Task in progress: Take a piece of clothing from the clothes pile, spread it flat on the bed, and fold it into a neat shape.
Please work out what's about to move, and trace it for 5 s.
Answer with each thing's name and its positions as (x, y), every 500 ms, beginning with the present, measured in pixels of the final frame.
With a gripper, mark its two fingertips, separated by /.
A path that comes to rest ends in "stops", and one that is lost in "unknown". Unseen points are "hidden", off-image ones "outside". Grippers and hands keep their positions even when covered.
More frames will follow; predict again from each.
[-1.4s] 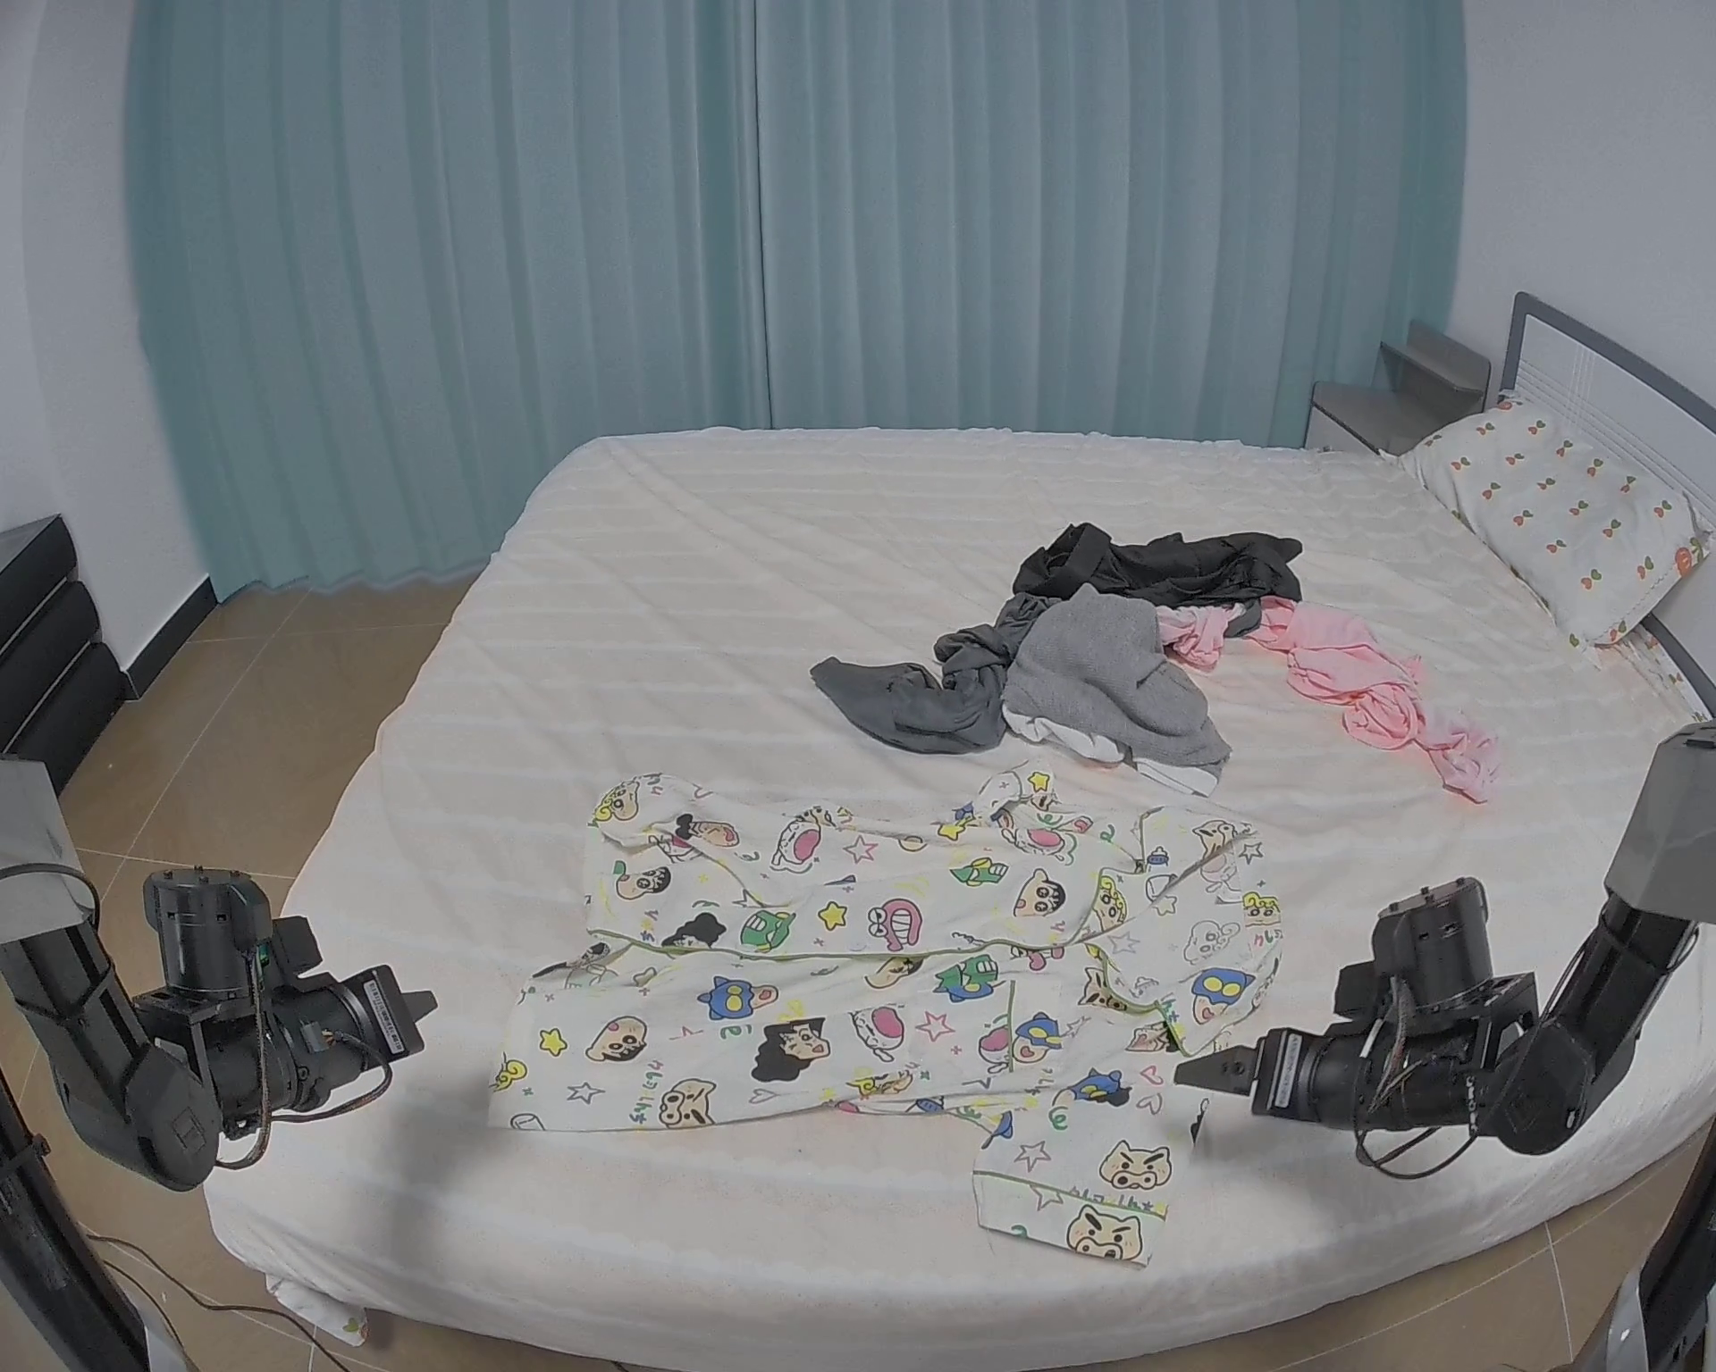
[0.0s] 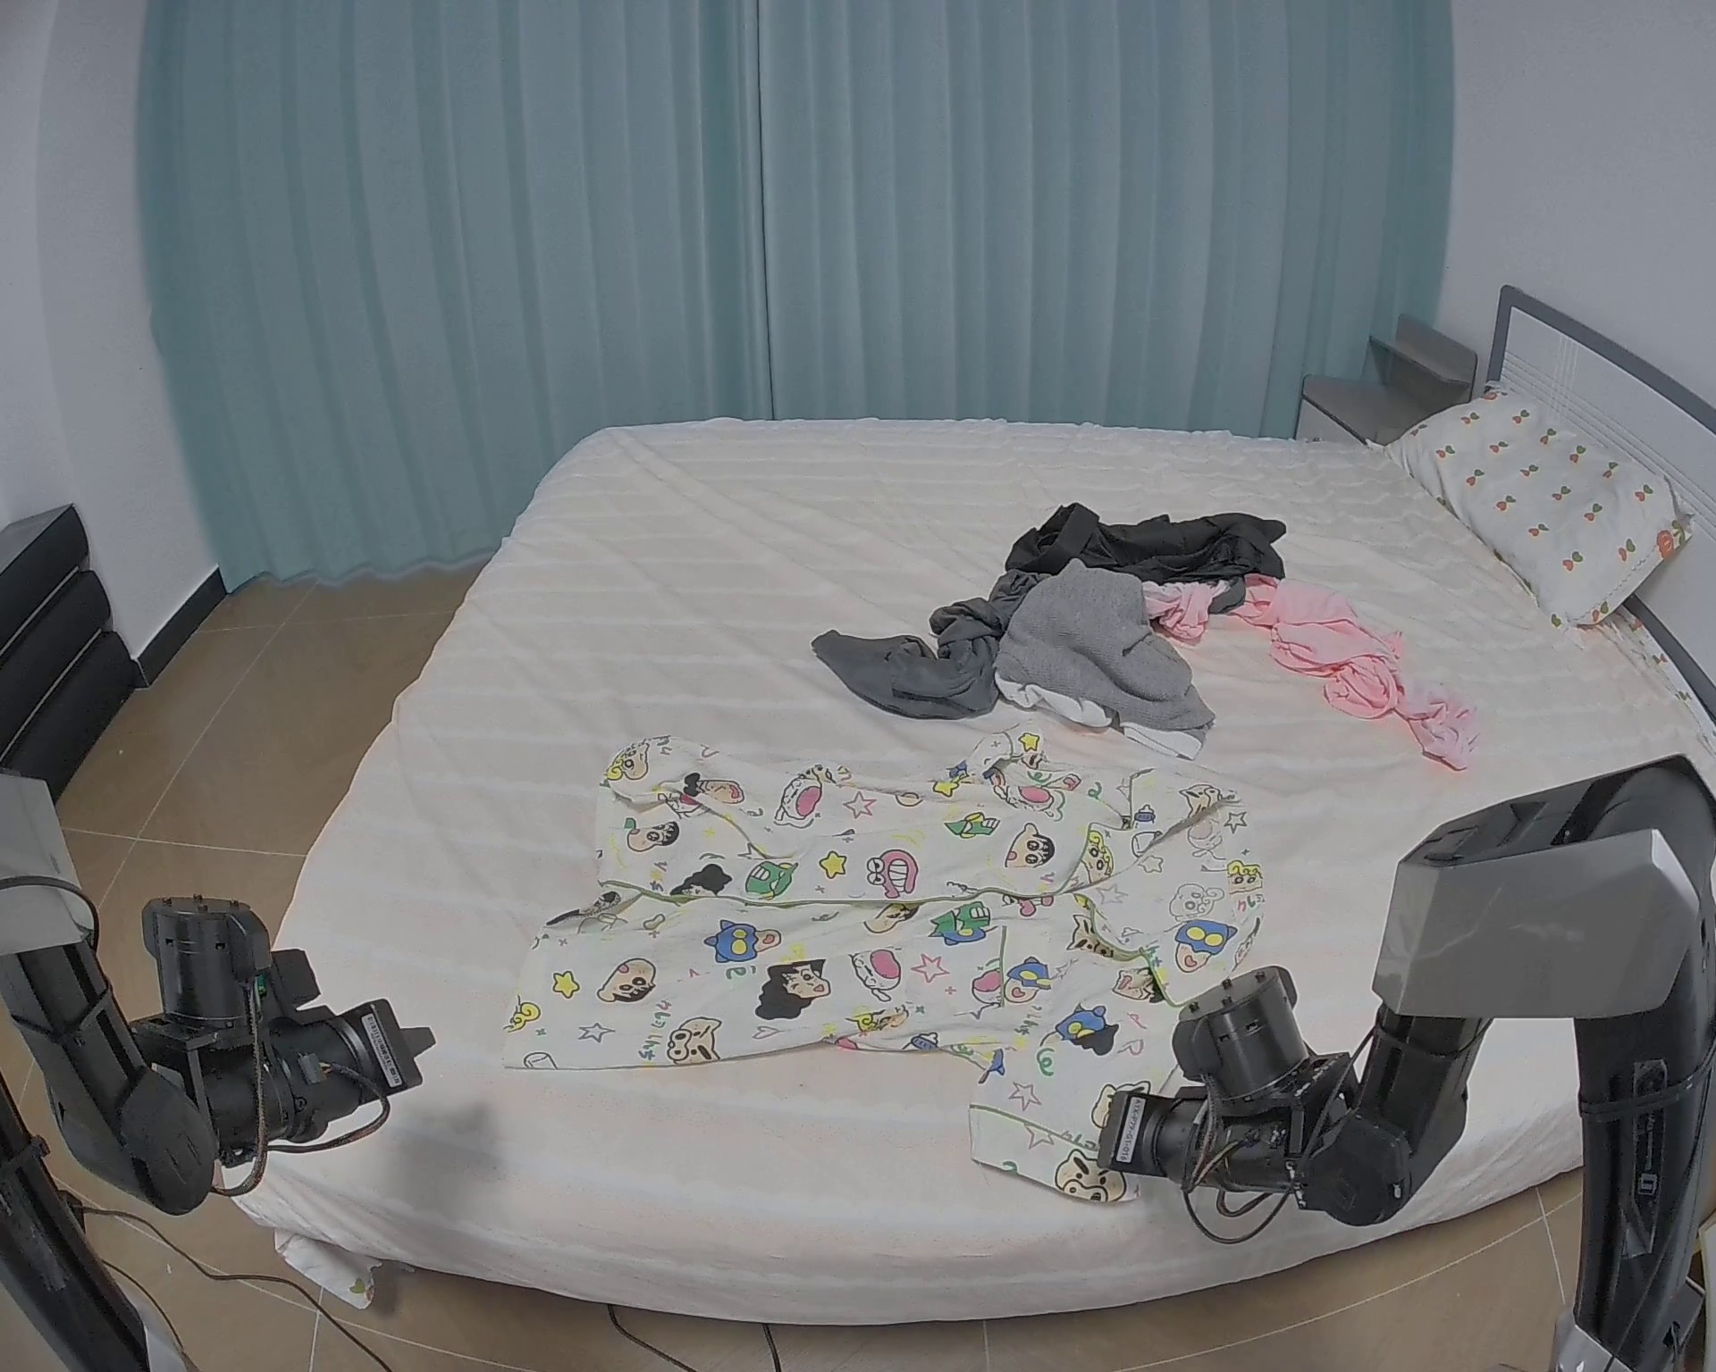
cartoon print pajama shirt: (906, 927) (918, 939) (929, 950) stops
robot's left gripper: (424, 1041)/(428, 1039) (429, 1061)/(433, 1059) (482, 1092)/(486, 1091) (549, 1065)/(554, 1063) (554, 1102)/(605, 1088) (548, 1084)/(652, 1059) (602, 1078)/(619, 1074) (569, 1089)/(574, 1088) stops
robot's right gripper: (1110, 1132)/(1114, 1132) (1203, 1135)/(1207, 1135) (1252, 1155)/(1256, 1154) (1269, 1180)/(1273, 1179) (1218, 1177)/(1312, 1155) (1208, 1134)/(1303, 1126) (1202, 1128)/(1295, 1126) (1200, 1197)/(1294, 1177) (1158, 1201)/(1255, 1170) (1168, 1176)/(1270, 1147) (1190, 1160)/(1231, 1149)

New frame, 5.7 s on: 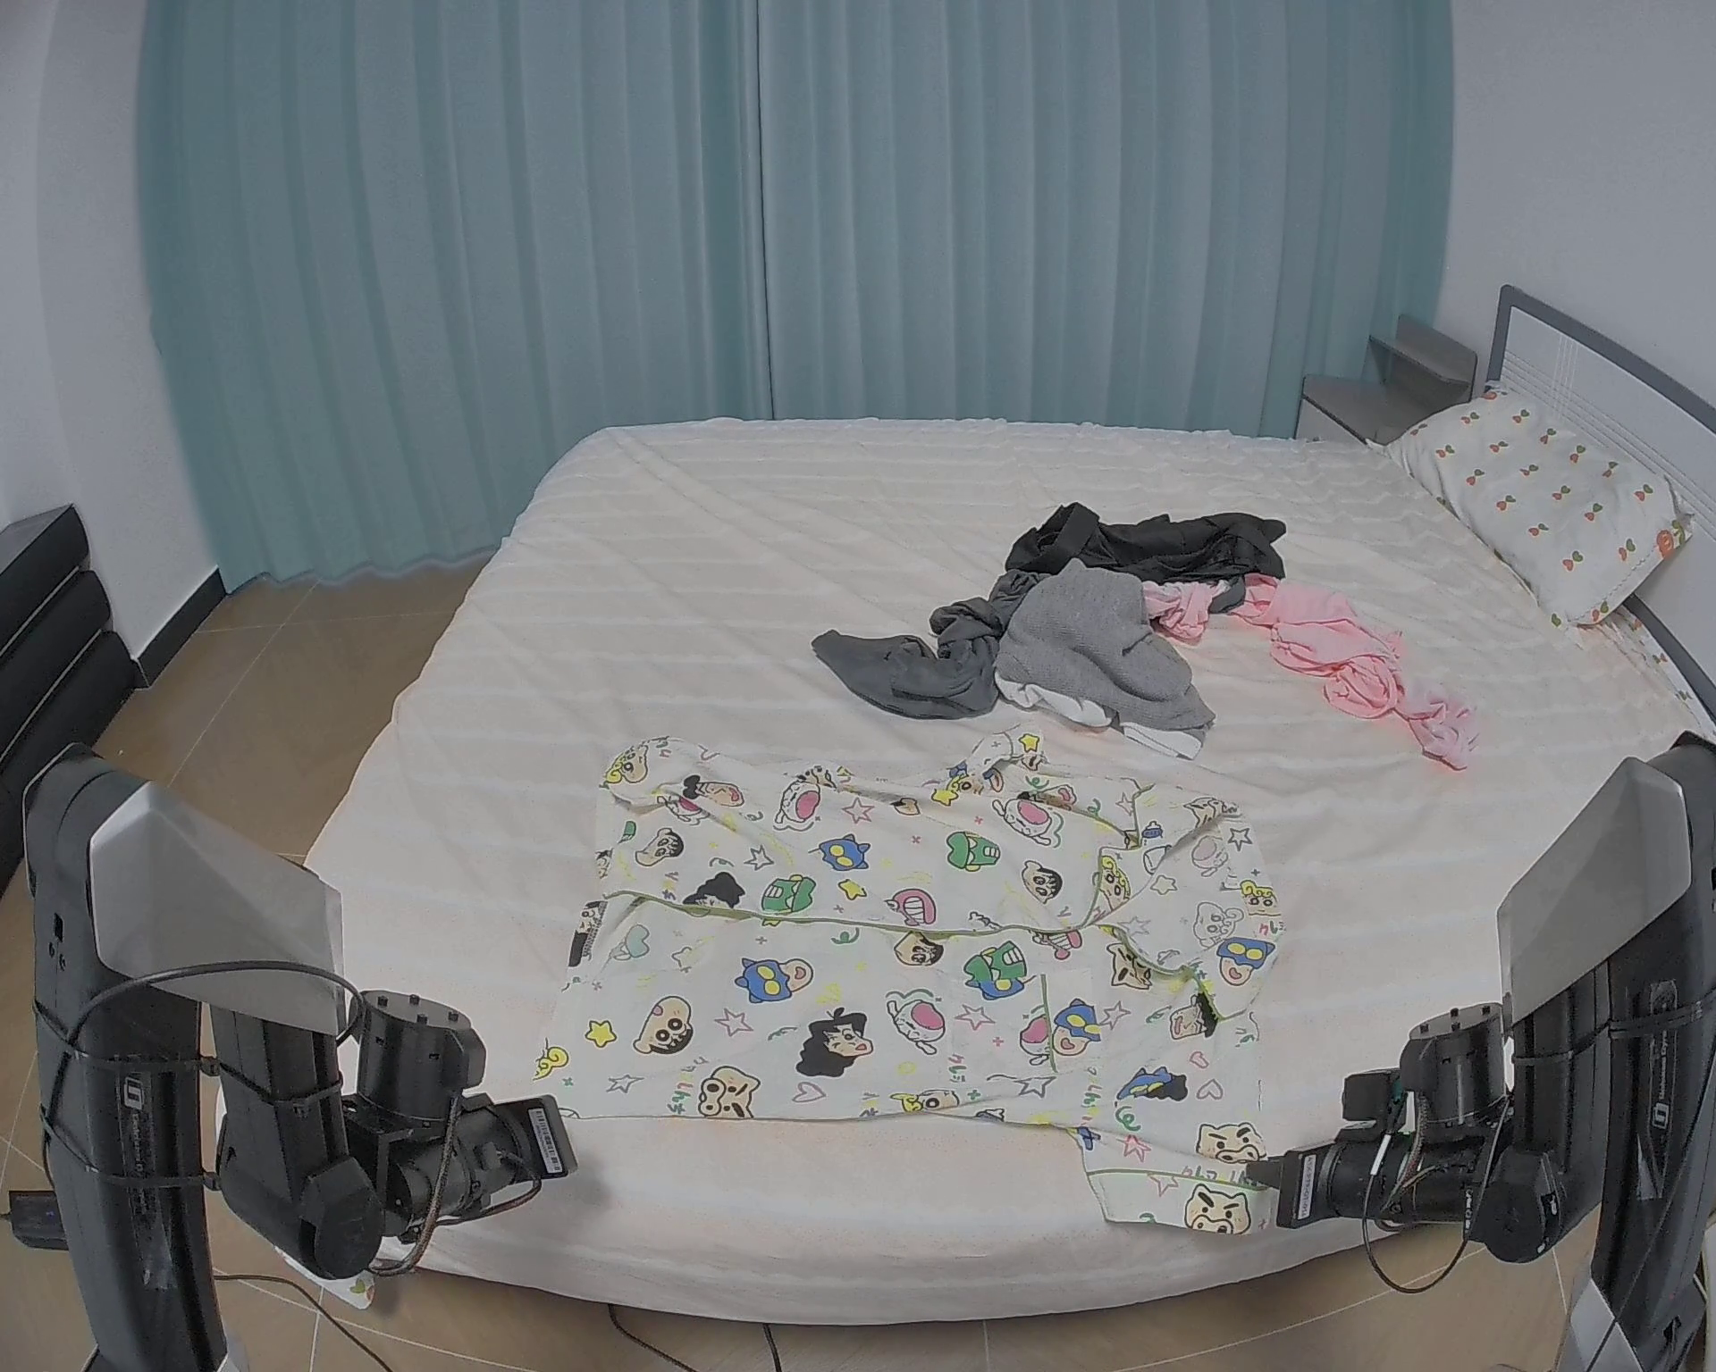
cartoon print pajama shirt: (922, 962) (922, 962) (922, 962) (922, 962) (921, 964) (915, 973) (907, 988) (904, 1008) (898, 1016) (898, 1016) (894, 1069)
robot's left gripper: (543, 1124)/(547, 1123) (549, 1114)/(555, 1113) (508, 1075)/(615, 1063) (585, 1081)/(603, 1080) (578, 1089)/(584, 1089) (559, 1103)/(565, 1102) (534, 1161)/(540, 1161) (524, 1191)/(530, 1191) (496, 1199)/(548, 1204) (436, 1114)/(538, 1072) (420, 1045)/(508, 979)
robot's right gripper: (1255, 1168)/(1259, 1167) (1215, 1190)/(1284, 1174) (1180, 1203)/(1273, 1177) (1165, 1196)/(1261, 1168) (1206, 1181)/(1215, 1180) (1228, 1188)/(1232, 1187) (1256, 1197)/(1260, 1196) (1270, 1242)/(1274, 1241) (1241, 1254)/(1304, 1237) (1226, 1104)/(1318, 1103) (1142, 864)/(1236, 901)

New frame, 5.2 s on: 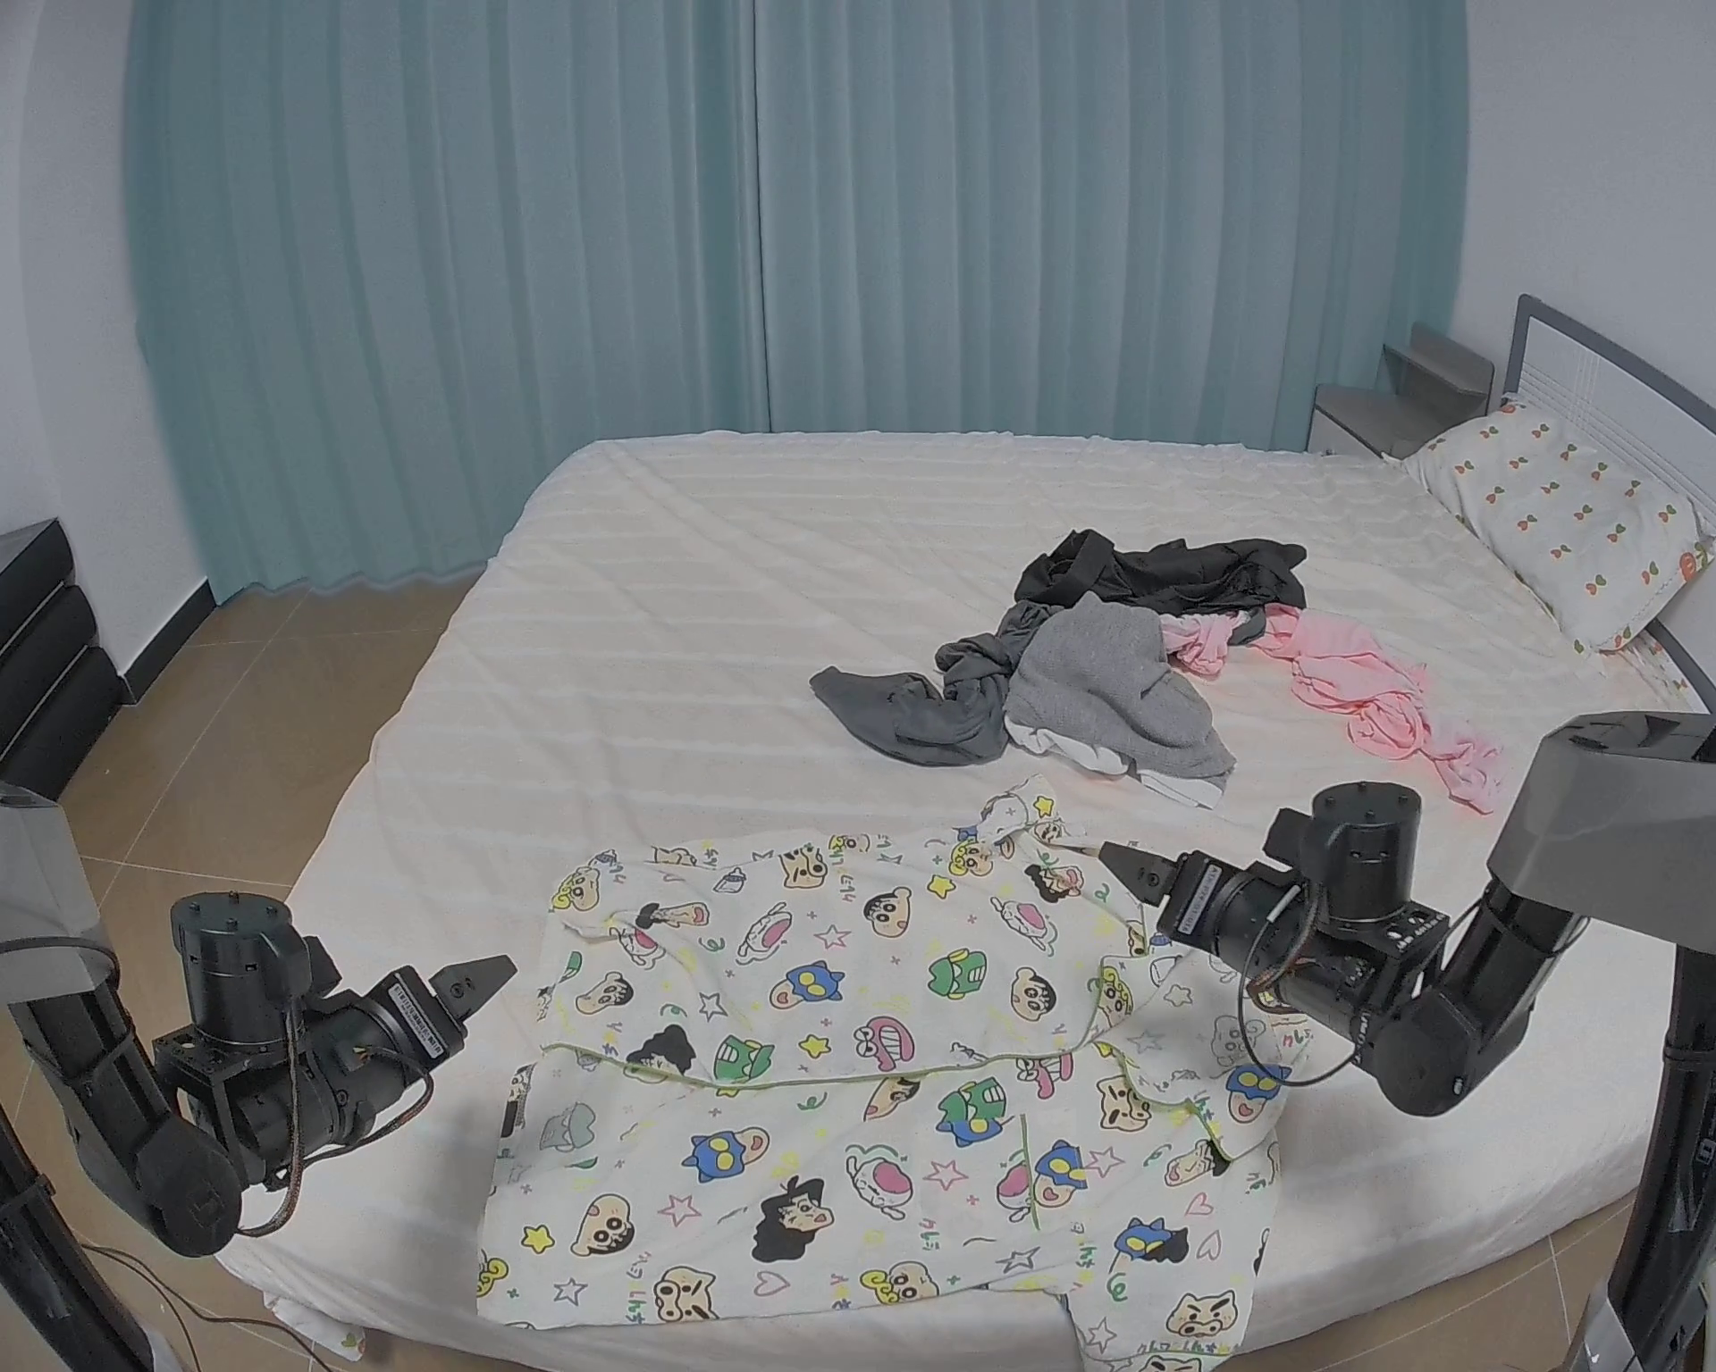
cartoon print pajama shirt: (893, 1091) (895, 1118) (896, 1146) (898, 1174) (898, 1170) stops
robot's right gripper: (1102, 850)/(1198, 889) (1045, 833)/(1140, 871) (1032, 838)/(1121, 873) (1046, 832)/(1050, 833) (1031, 752)/(1036, 753) (975, 715)/(1068, 743) (1064, 774)/(1148, 805) (1050, 818)/(1132, 847) (1095, 852)/(1102, 855) (1132, 805)/(1135, 806) (1159, 792)/(1164, 796)

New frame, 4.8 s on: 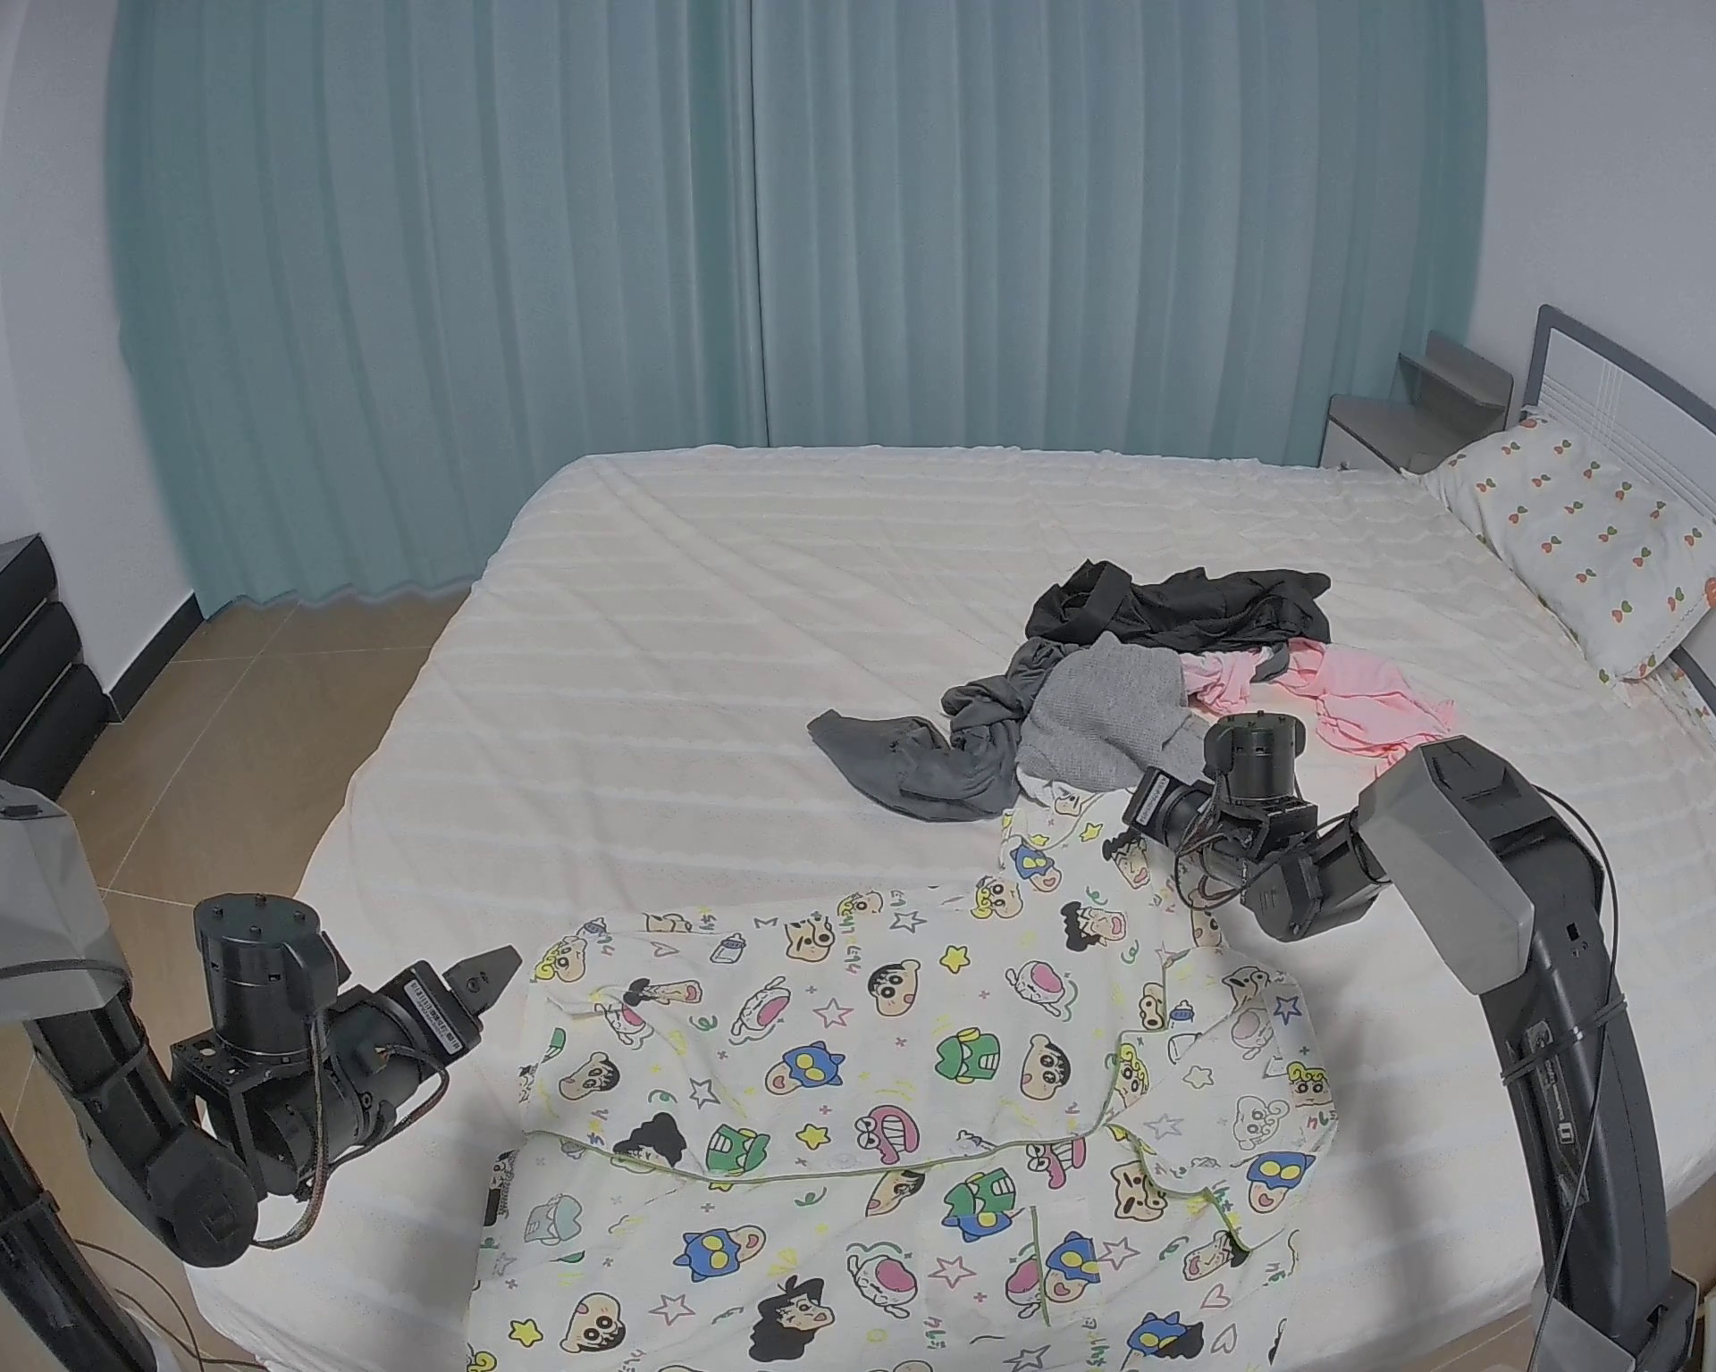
robot's left gripper: (415, 1025)/(510, 960) (438, 995)/(536, 933) (494, 976)/(585, 911) (529, 991)/(617, 936) (551, 970)/(640, 917) (576, 919)/(580, 917) (562, 852)/(566, 849) (539, 844)/(543, 841) (519, 902)/(598, 847) (548, 905)/(628, 858) (553, 914)/(635, 873)
robot's right gripper: (1145, 795)/(1148, 797) (1137, 780)/(1202, 820) (1166, 828)/(1237, 890) (1177, 835)/(1243, 905) (1177, 833)/(1243, 903) (1178, 828)/(1244, 899) (1178, 832)/(1243, 901) (1174, 835)/(1240, 904) (1170, 848)/(1237, 915) (1164, 856)/(1231, 923) (1160, 858)/(1227, 924)

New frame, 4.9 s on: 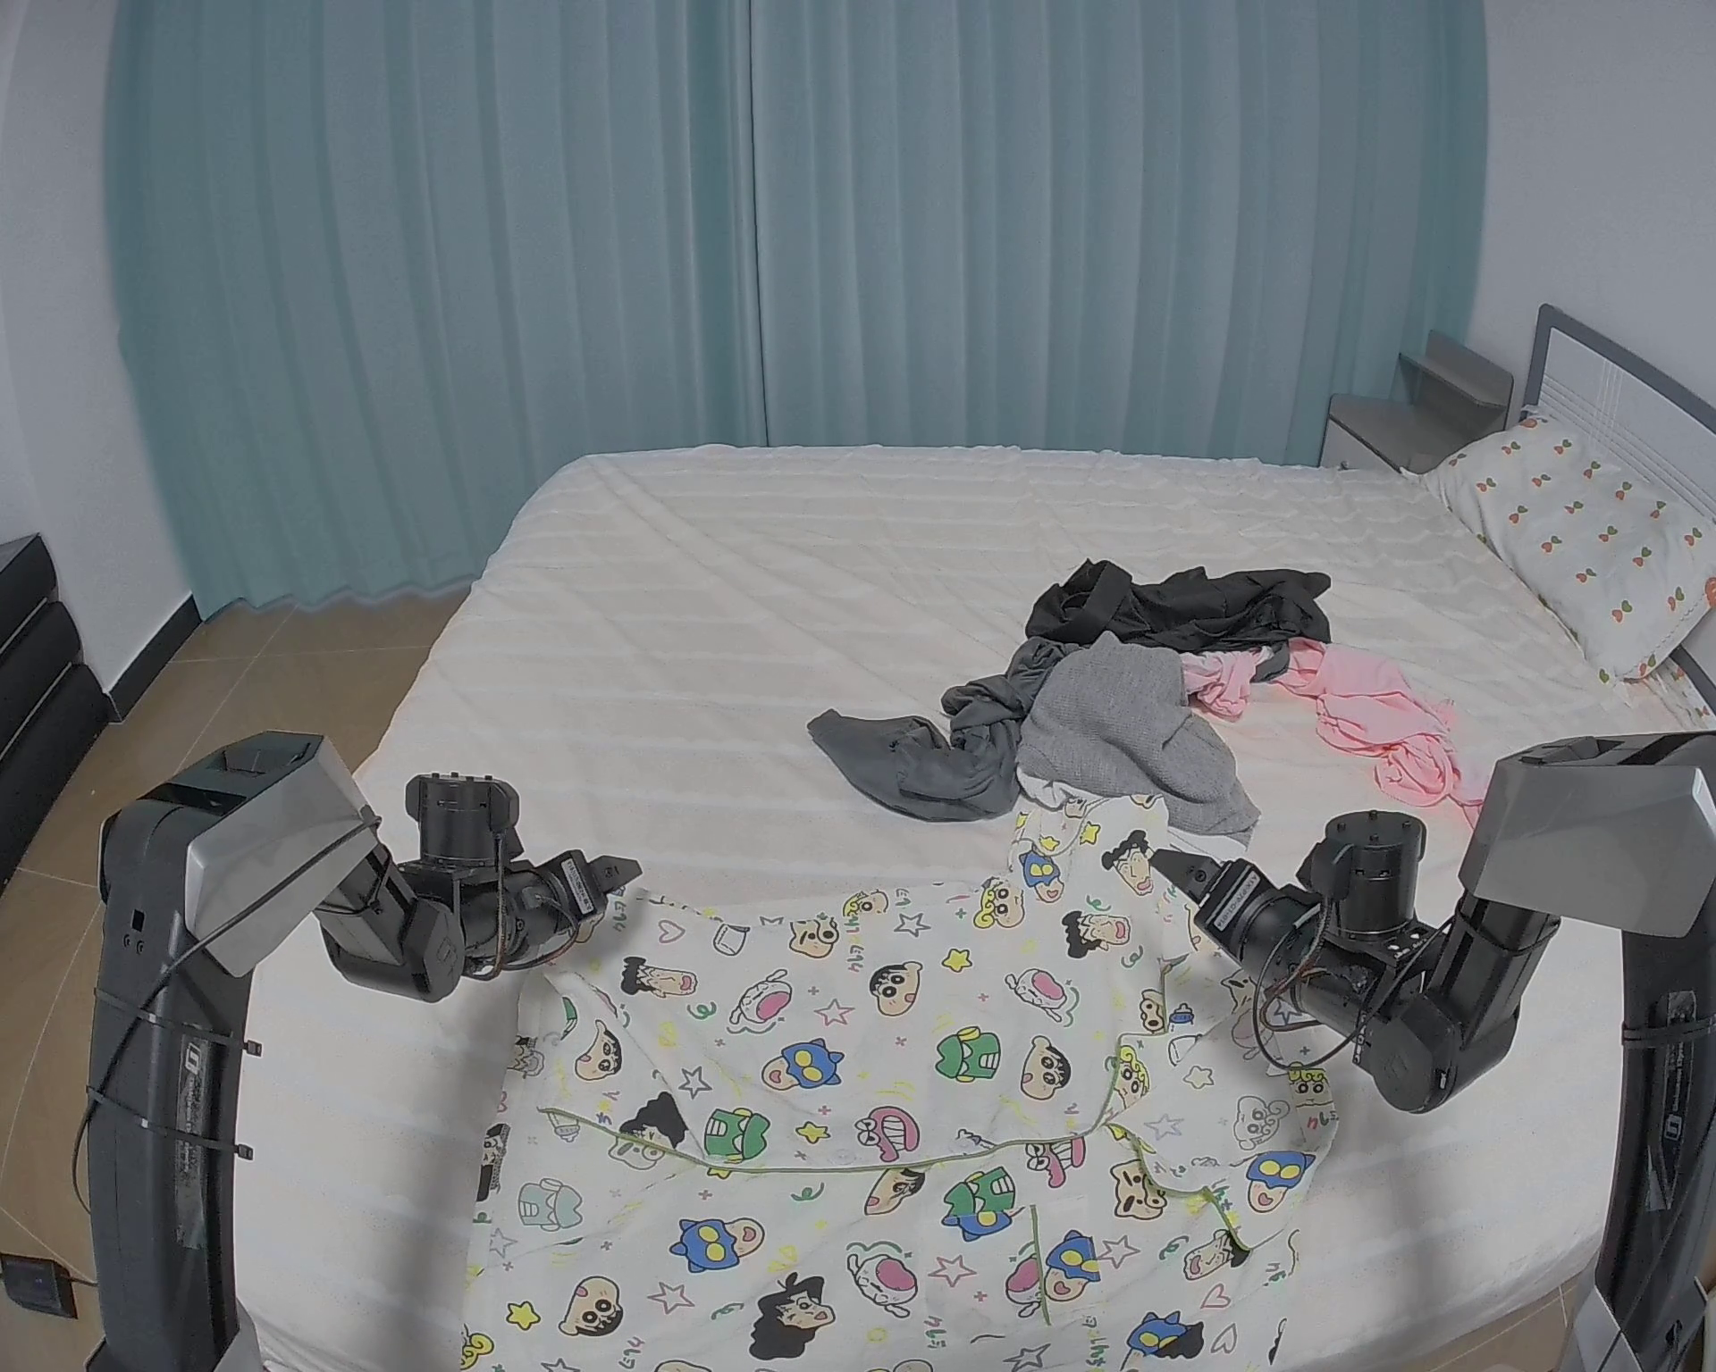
robot's left gripper: (553, 915)/(634, 874) (594, 893)/(597, 891) (550, 899)/(594, 875) (551, 902)/(633, 860) (554, 904)/(634, 863) (585, 879)/(589, 877) (572, 835)/(576, 833) (533, 841)/(602, 805) (485, 893)/(566, 846) (469, 1029)/(556, 983) (505, 1194)/(612, 1175)
robot's right gripper: (1160, 858)/(1227, 924) (1159, 858)/(1227, 923) (1159, 859)/(1227, 925) (1159, 861)/(1227, 927) (1158, 860)/(1226, 925) (1157, 864)/(1225, 928) (1157, 860)/(1225, 923) (1154, 862)/(1222, 926) (1167, 863)/(1238, 922) (1164, 879)/(1238, 936) (1155, 897)/(1231, 951)

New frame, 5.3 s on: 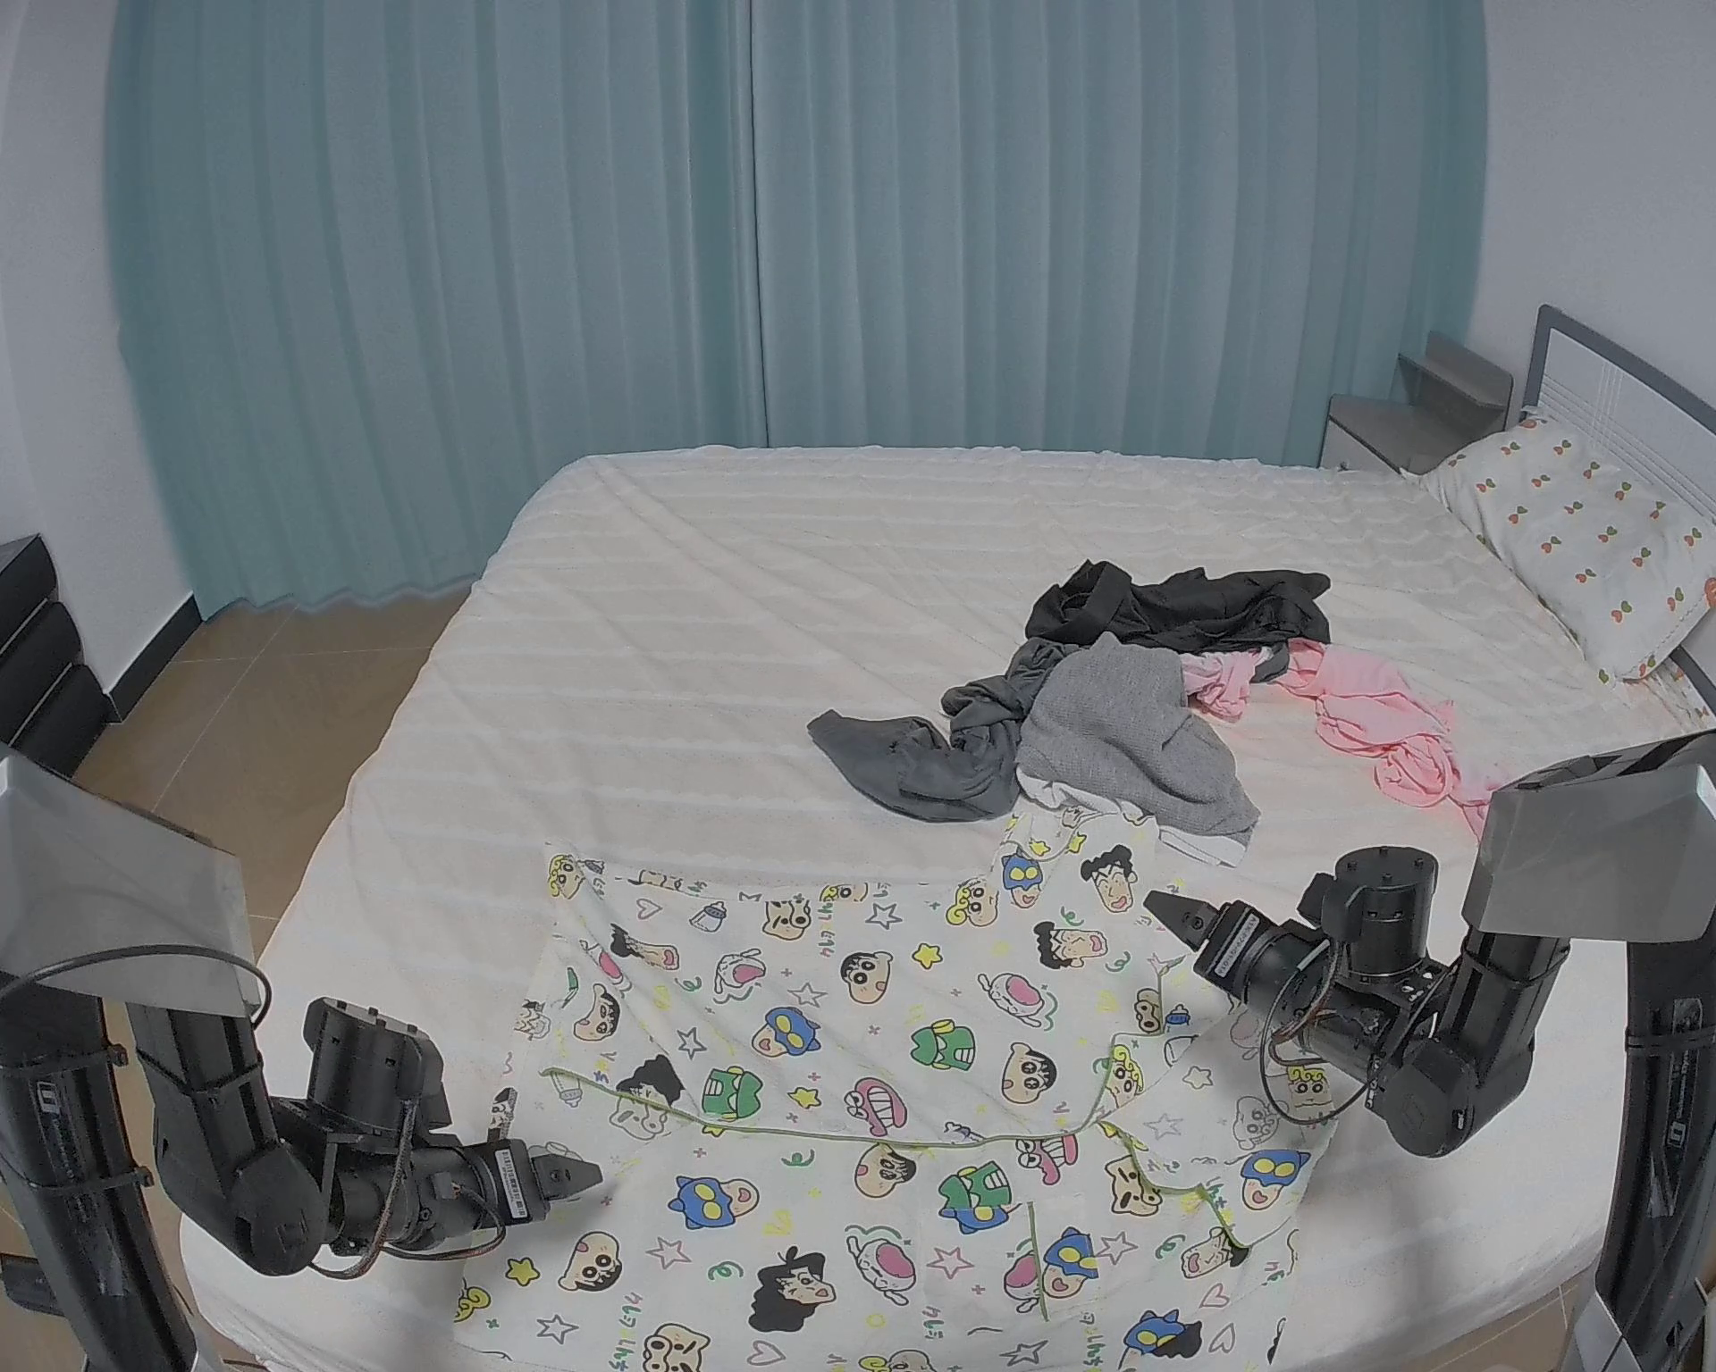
robot's left gripper: (480, 1194)/(590, 1175) (463, 1185)/(579, 1168) (502, 1211)/(627, 1221) (542, 1225)/(672, 1247) (558, 1237)/(686, 1247) (620, 1264)/(748, 1263) (659, 1299)/(789, 1306) (677, 1320)/(808, 1327) (647, 1250)/(771, 1226) (482, 1174)/(582, 1119) (459, 1244)/(552, 1181)

